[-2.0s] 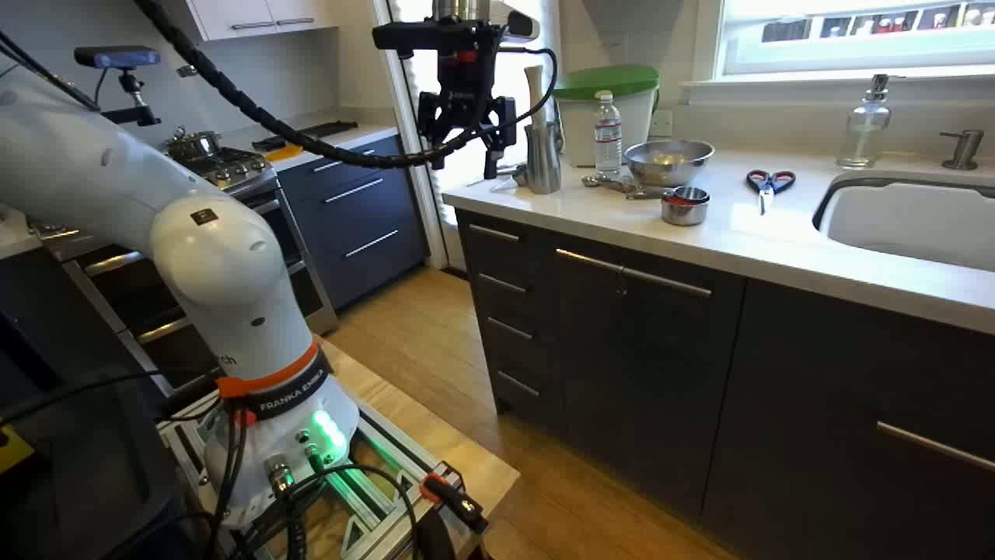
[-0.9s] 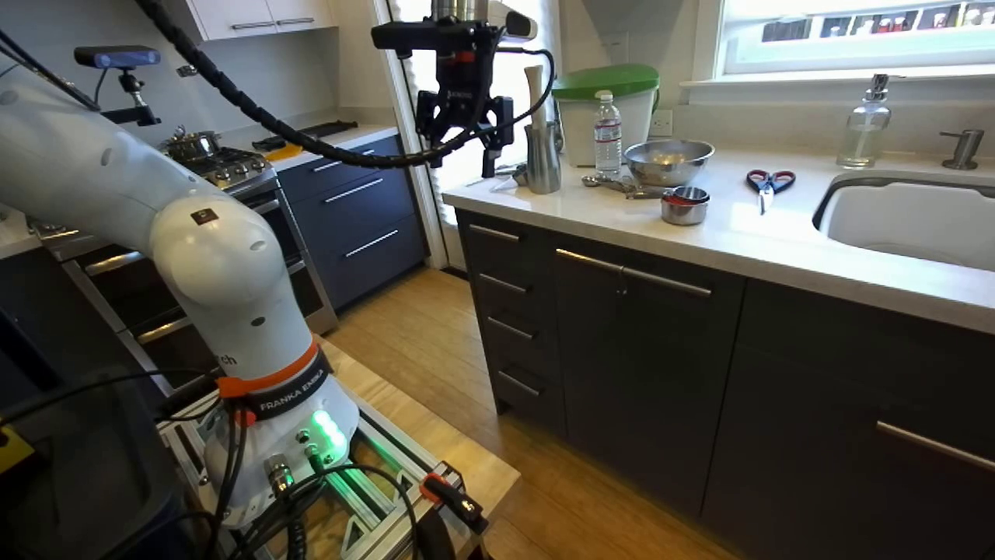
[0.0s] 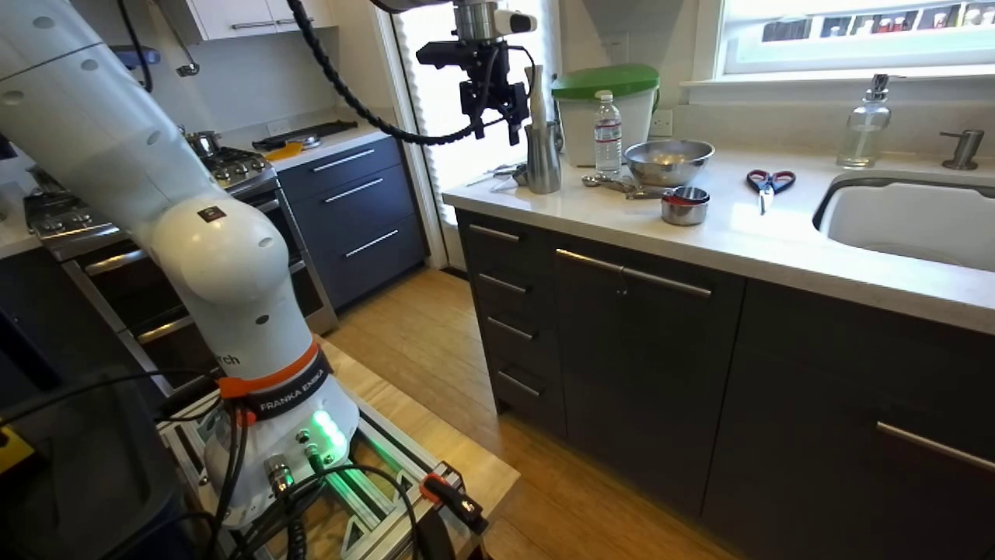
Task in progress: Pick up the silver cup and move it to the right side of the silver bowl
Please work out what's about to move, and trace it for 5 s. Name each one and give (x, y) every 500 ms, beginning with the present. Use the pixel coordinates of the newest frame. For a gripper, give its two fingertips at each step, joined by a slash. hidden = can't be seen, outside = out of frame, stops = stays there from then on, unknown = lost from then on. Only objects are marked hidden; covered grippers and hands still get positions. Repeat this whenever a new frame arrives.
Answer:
tall silver cup: (543, 159) (543, 159) (543, 159) (543, 159) (543, 159) (543, 159) (543, 159) (543, 159) (545, 158) (553, 152) (588, 126)
wooden muddler: (539, 126) (539, 126) (539, 126) (539, 126) (539, 126) (539, 126) (539, 126) (540, 126) (542, 126) (551, 119) (584, 93)
gripper: (515, 145)/(483, 140) (540, 137)/(515, 128) (548, 135)/(527, 124) (548, 134)/(528, 123) (548, 137)/(533, 124) (553, 138)/(542, 122) (555, 143)/(547, 131) (552, 145)/(546, 134) (548, 148)/(546, 145) (550, 144)/(550, 143) (581, 113)/(580, 112)

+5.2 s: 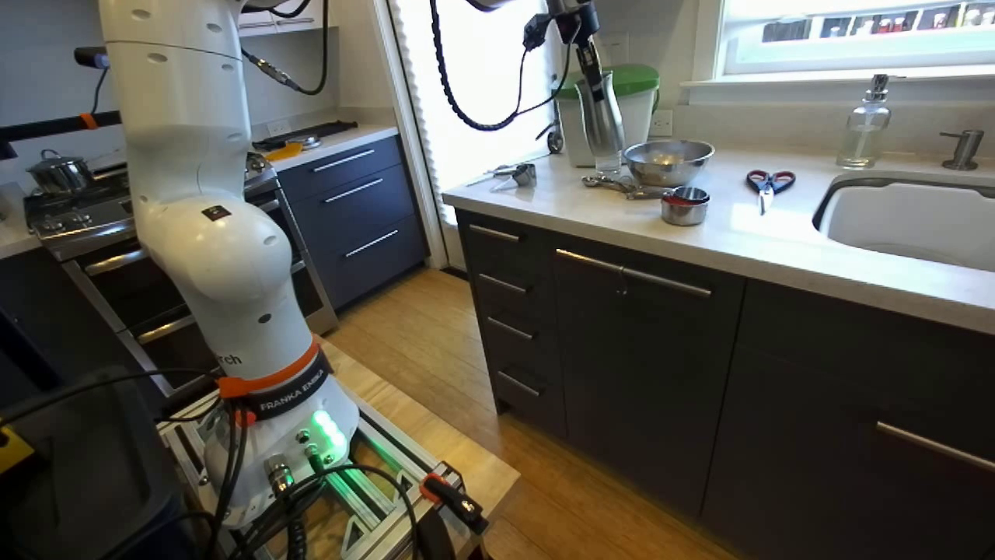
tall silver cup: (602, 115) (615, 112) (625, 109) (664, 85) (706, 87) (726, 113) (721, 137) (714, 148) (708, 159) (706, 163) (706, 167)
wooden muddler: (597, 82) (608, 78) (620, 73) (661, 48) (706, 48) (728, 72) (728, 95) (724, 106) (719, 117) (717, 121) (718, 125)
gripper: (601, 99)/(600, 99) (613, 96)/(612, 95) (622, 93)/(622, 92) (657, 67)/(657, 66) (697, 71)/(698, 70) (717, 97)/(718, 96) (712, 120)/(714, 119) (708, 130)/(710, 129) (701, 141)/(703, 140) stops

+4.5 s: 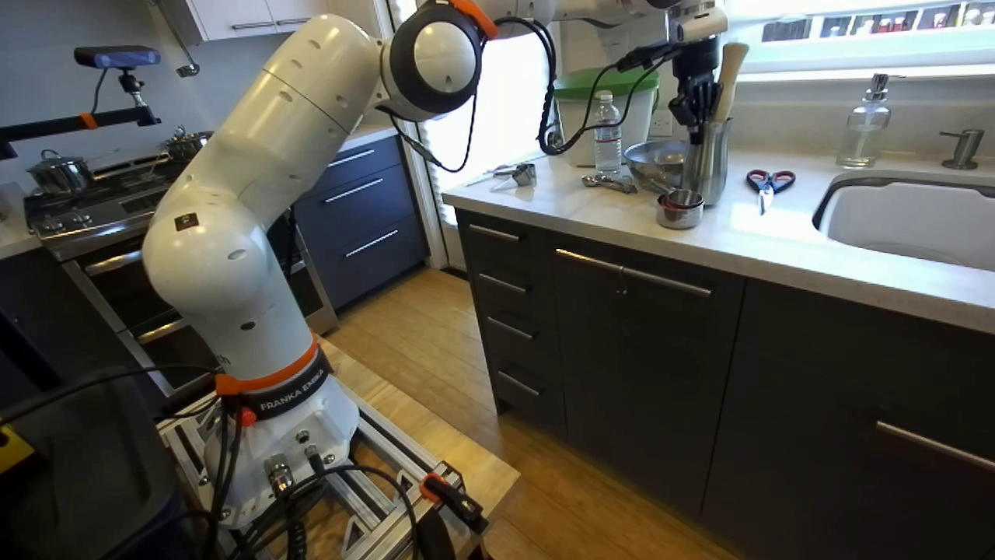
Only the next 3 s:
gripper: (699, 144)/(700, 143) (700, 148)/(702, 147) (699, 147)/(707, 143) (701, 140)/(706, 137) (701, 122)/(705, 119) (700, 101)/(702, 99) (674, 91)/(676, 89)

